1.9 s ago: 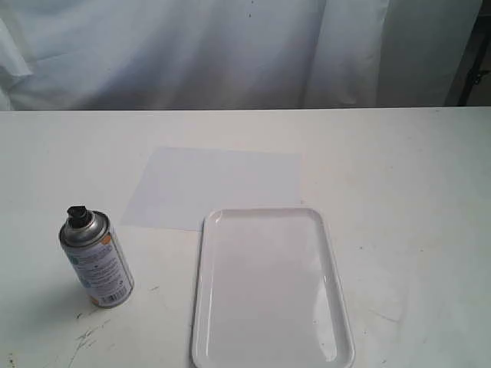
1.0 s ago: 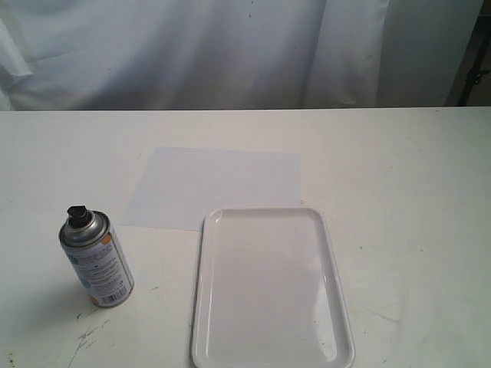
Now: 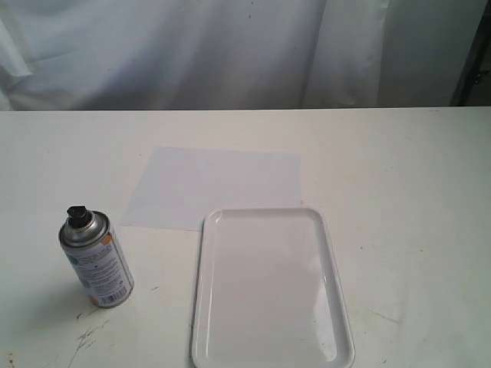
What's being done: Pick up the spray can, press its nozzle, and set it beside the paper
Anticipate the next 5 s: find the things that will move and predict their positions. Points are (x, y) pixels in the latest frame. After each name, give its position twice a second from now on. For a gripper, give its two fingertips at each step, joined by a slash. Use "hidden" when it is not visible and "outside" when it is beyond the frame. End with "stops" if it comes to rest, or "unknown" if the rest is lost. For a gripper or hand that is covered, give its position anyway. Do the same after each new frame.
robot's left gripper: outside outside outside (33, 265)/(33, 265) (33, 274)/(59, 284) (32, 261)/(80, 279) (28, 254)/(74, 270) (45, 251)/(87, 272) (38, 247)/(89, 257) (55, 242)/(104, 260) (84, 239)/(125, 258)

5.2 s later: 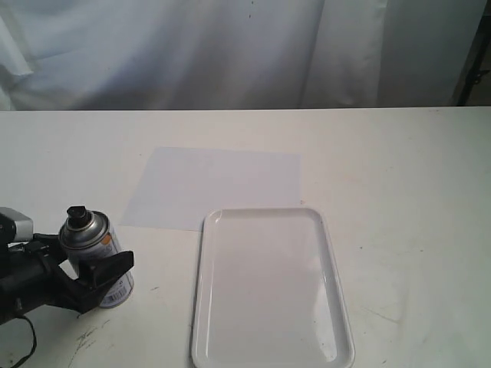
spray can with black nozzle: (97, 259) (98, 261) (68, 173) (70, 135) (87, 137) (101, 139) (104, 139) (114, 139) (113, 139) (113, 141) (113, 149)
robot's left gripper: (91, 240)/(131, 258) (101, 233)/(129, 251) (63, 131)/(96, 138) (40, 123)/(80, 136) (95, 120)/(131, 145) (99, 117)/(134, 142) (98, 109)/(133, 136) (111, 116)/(143, 143) (111, 115)/(143, 143) (110, 116)/(143, 142) (106, 131)/(140, 154)
robot's right gripper: outside outside outside outside outside outside outside outside outside (422, 151)/(422, 151) (432, 108)/(432, 108)

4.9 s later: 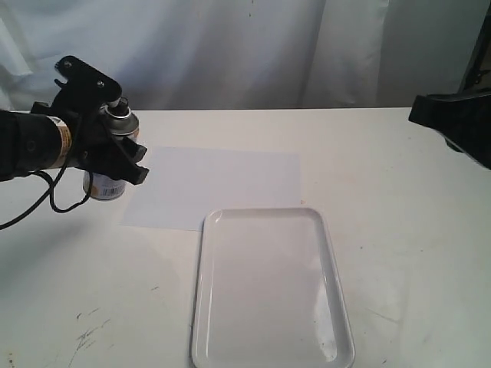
spray can with black nozzle: (112, 151) (117, 143) (128, 139) (136, 149) (139, 152) (142, 155) (143, 157) (143, 157) (148, 159) (150, 160) (152, 161)
robot's left gripper: (107, 131)/(141, 153) (114, 121)/(142, 149) (138, 105)/(160, 140) (139, 125)/(154, 161) (145, 118)/(157, 154) (149, 138)/(159, 172) (147, 140)/(156, 174) (146, 140)/(156, 175) (151, 141)/(160, 176) (151, 141)/(160, 176) (156, 144)/(165, 178)
robot's right gripper: (432, 108)/(432, 108) (380, 144)/(380, 144) (314, 121)/(314, 121) (271, 119)/(271, 119) (251, 122)/(251, 122) (241, 122)/(241, 122) (219, 132)/(219, 132) (212, 138)/(212, 138) (207, 136)/(207, 136) (201, 144)/(201, 144) (196, 147)/(196, 147)

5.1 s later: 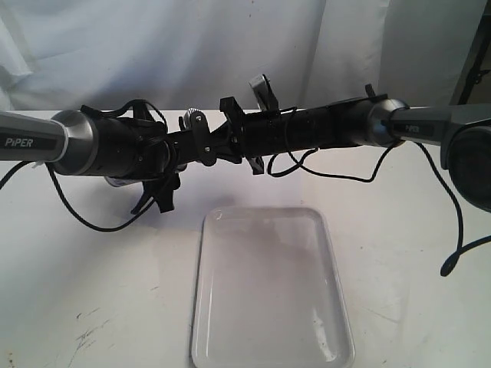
spray can with black nozzle: (152, 161) (152, 161) (152, 161) (146, 151) (138, 140) (149, 125) (160, 119) (209, 132) (246, 131) (260, 123) (266, 115)
robot's left gripper: (156, 144)/(165, 178) (156, 144)/(165, 178) (156, 144)/(165, 178) (155, 149)/(167, 183) (138, 118)/(162, 148) (143, 105)/(175, 129) (152, 103)/(186, 123) (204, 114)/(237, 138) (247, 113)/(282, 139) (256, 104)/(292, 128) (263, 96)/(300, 120)
robot's right gripper: (196, 147)/(196, 147) (196, 147)/(196, 147) (197, 148)/(197, 148) (240, 147)/(240, 147) (285, 119)/(285, 119) (368, 94)/(368, 94) (453, 74)/(453, 74) outside outside outside outside

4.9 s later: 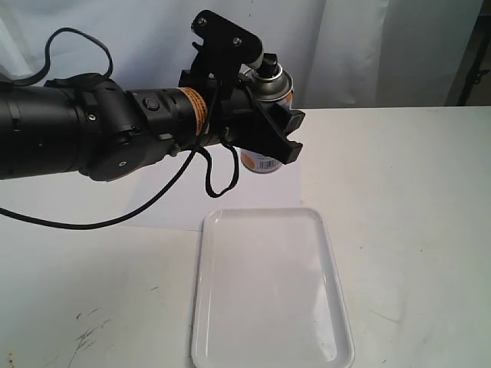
spray can with black nozzle: (265, 115) (267, 113) (282, 143) (289, 179) (290, 220) (291, 253) stops
robot's left gripper: (262, 97)/(299, 120) (263, 95)/(301, 119) (281, 107)/(318, 131) (288, 167)/(319, 198) (293, 217)/(320, 249) (298, 229)/(322, 265) (298, 228)/(321, 266) (298, 231)/(321, 268) (288, 211)/(335, 256) (283, 135)/(336, 188) (227, 116)/(230, 119)

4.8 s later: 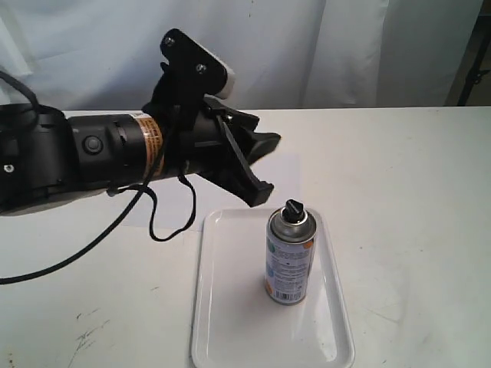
robot's left gripper: (258, 125)/(283, 147) (149, 102)/(149, 102) (92, 151)/(92, 151) (31, 166)/(31, 166) (3, 169)/(3, 169) outside outside outside outside outside outside

